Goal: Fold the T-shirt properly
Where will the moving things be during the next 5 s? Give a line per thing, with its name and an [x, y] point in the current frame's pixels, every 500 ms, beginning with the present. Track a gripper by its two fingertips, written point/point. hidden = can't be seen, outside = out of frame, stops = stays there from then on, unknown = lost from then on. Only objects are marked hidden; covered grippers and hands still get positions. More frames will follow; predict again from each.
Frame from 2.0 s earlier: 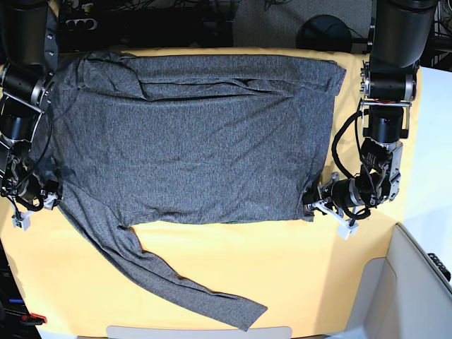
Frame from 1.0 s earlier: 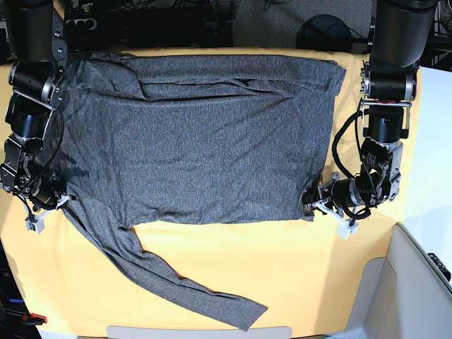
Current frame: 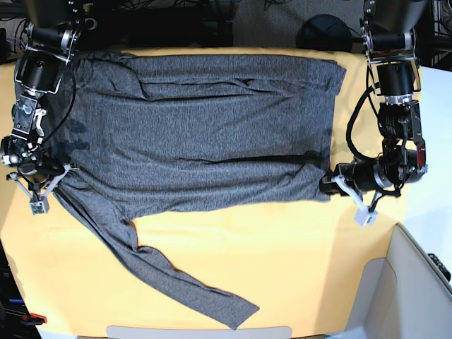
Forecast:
grey long-sleeved T-shirt: [176, 141] [171, 131] [167, 123] [164, 119] [163, 119] [163, 119] [163, 119] [163, 119] [163, 119] [164, 118] [164, 114]
robot's left gripper: [322, 185]/[321, 185] [329, 165]/[329, 165] [337, 139]/[337, 139] [340, 122]/[335, 121] [362, 131]/[351, 129] [359, 133]/[347, 130] [359, 133]/[347, 130] stops
robot's right gripper: [59, 184]/[57, 184] [37, 161]/[36, 161] [38, 144]/[36, 144] [44, 124]/[41, 124] [39, 146]/[15, 147] [85, 220]/[63, 216] [101, 231]/[82, 224] [112, 220]/[92, 215] [123, 218]/[103, 214] [118, 211]/[117, 211] [102, 192]/[101, 192]

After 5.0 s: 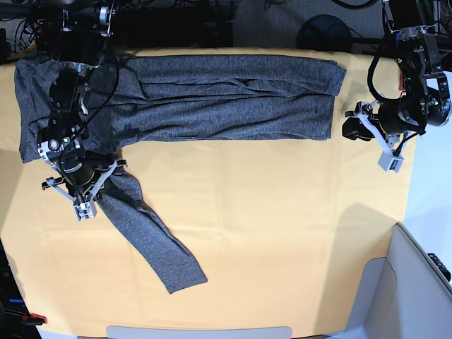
grey long-sleeved T-shirt: [164, 114] [167, 109] [169, 106] stops
robot's left gripper: [355, 132]/[343, 129] [352, 132]/[340, 129] [351, 128]/[340, 126] [351, 128]/[339, 126] [351, 128]/[339, 126] [345, 127]/[333, 124] [338, 124]/[326, 121] [337, 124]/[325, 122] [337, 124]/[325, 121] [333, 123]/[321, 119] [331, 122]/[319, 118]
robot's right gripper: [102, 192]/[101, 192] [124, 151]/[123, 152] [168, 115]/[167, 116] [182, 94]/[181, 95] [186, 86]/[185, 87] [182, 70]/[181, 71] [174, 75]/[173, 76] [189, 70]/[173, 85] [178, 129]/[160, 139] [165, 184]/[149, 183] [158, 224]/[145, 214]

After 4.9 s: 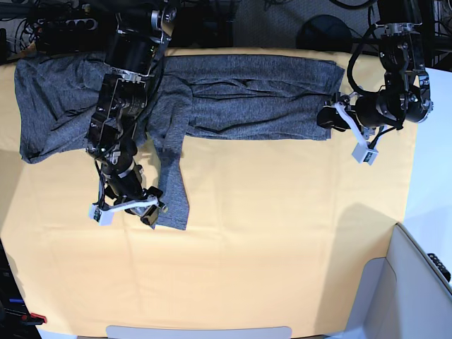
robot's left gripper: [331, 122]/[319, 118] [331, 122]/[319, 119] [331, 122]/[319, 119] [331, 122]/[319, 118] [331, 122]/[319, 118] [331, 122]/[319, 118] [331, 122]/[319, 118] [363, 133]/[353, 133] [376, 135]/[366, 135] [388, 132]/[379, 133] [391, 132]/[381, 134]
robot's right gripper: [157, 219]/[143, 210] [163, 227]/[149, 217] [165, 215]/[152, 204] [178, 220]/[163, 212] [176, 214]/[162, 206] [171, 210]/[167, 207] [171, 208]/[170, 208] [238, 195]/[237, 195] [299, 149]/[297, 150] [308, 128]/[306, 129] [312, 105]/[307, 107]

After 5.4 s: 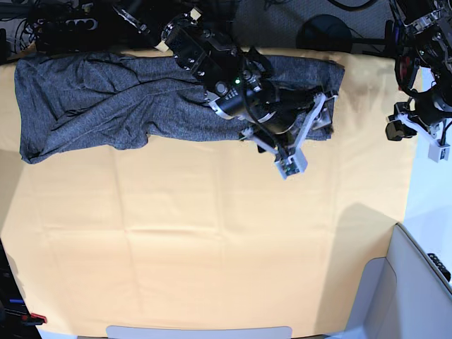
grey long-sleeved T-shirt: [169, 100] [169, 100] [169, 100] [169, 100] [169, 100] [169, 100] [169, 100] [168, 100] [164, 99] [139, 99] [130, 100]
robot's left gripper: [396, 132]/[386, 133] [370, 99]/[359, 99] [343, 98]/[334, 99] [330, 97]/[321, 97] [336, 99]/[326, 99] [339, 99]/[328, 99] [315, 94]/[305, 93] [306, 92]/[304, 92] [296, 94]/[295, 94] [232, 108]/[230, 108] [200, 107]/[199, 107]
robot's right gripper: [328, 118]/[301, 129] [244, 185]/[217, 181] [161, 171]/[138, 160] [115, 150]/[95, 136] [108, 148]/[89, 133] [108, 148]/[89, 133] [109, 148]/[91, 133] [110, 147]/[91, 132] [76, 140]/[60, 123] [53, 121]/[38, 103] [54, 117]/[39, 99]

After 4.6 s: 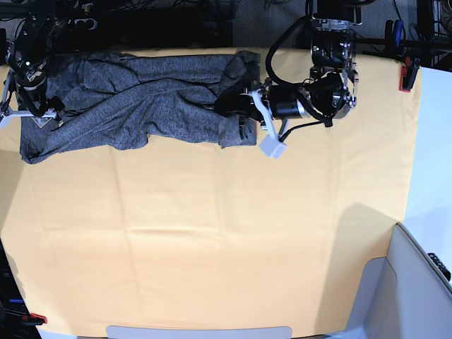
grey long-sleeved T-shirt: [134, 100] [129, 100] [120, 100] [118, 100] [117, 100] stops
robot's left gripper: [218, 106]/[217, 105] [195, 108]/[194, 107] [158, 97]/[157, 96] [144, 95]/[143, 94] [136, 98]/[135, 96] [133, 105]/[132, 103] [136, 110]/[128, 99] [193, 107]/[190, 102] [269, 116]/[268, 115] [291, 105]/[290, 105] [296, 105]/[295, 105]
robot's right gripper: [53, 120]/[38, 102] [55, 114]/[40, 97] [57, 113]/[42, 95] [58, 112]/[44, 94] [61, 111]/[47, 93] [61, 111]/[47, 93] [61, 111]/[47, 93] [61, 112]/[46, 94] [114, 127]/[104, 121] [185, 130]/[184, 130] [170, 106]/[169, 105]

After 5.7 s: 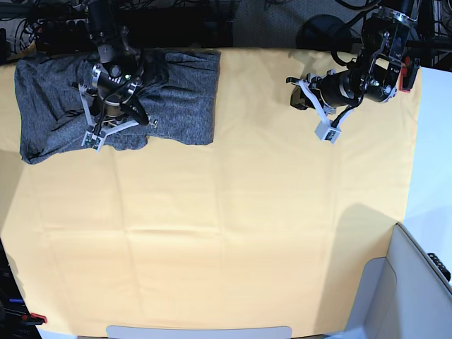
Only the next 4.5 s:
robot's left gripper: [292, 100]/[292, 99] [285, 95]/[284, 95] [286, 97]/[286, 97] [286, 97]/[286, 97] [278, 94]/[277, 93] [275, 94]/[274, 93] stops
robot's right gripper: [120, 116]/[120, 116] [115, 142]/[114, 141] [169, 101]/[168, 101] [169, 76]/[168, 75] [134, 78]/[133, 78] [128, 78]/[127, 78] [102, 88]/[102, 88] [33, 113]/[32, 112] outside [6, 101]/outside

